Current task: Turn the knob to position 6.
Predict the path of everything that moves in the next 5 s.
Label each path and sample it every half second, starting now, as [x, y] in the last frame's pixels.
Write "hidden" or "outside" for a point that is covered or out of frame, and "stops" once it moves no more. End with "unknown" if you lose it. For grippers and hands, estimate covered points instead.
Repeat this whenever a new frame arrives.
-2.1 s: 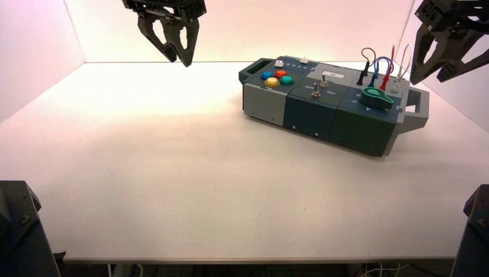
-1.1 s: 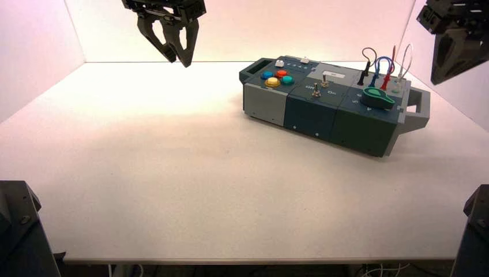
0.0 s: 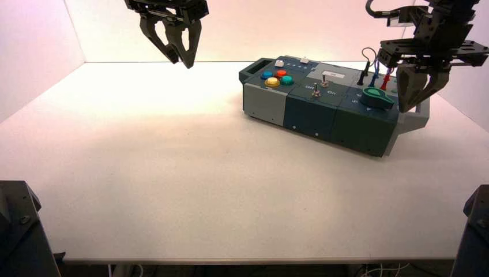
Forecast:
robot's right gripper: [411, 98] [408, 98] [392, 99] [382, 96] [370, 95] [356, 85] [351, 81] [348, 80] [355, 79] [355, 78] [358, 56]

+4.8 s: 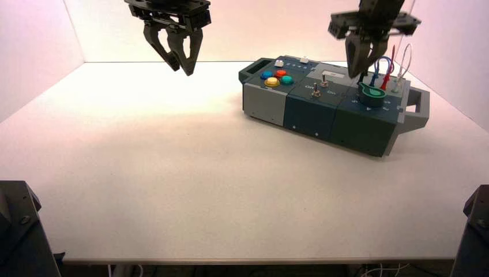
robot's right gripper: [356, 63] [368, 60] [368, 71] [375, 62] [383, 66] [381, 78] [378, 78] [375, 78] [377, 63] outside outside

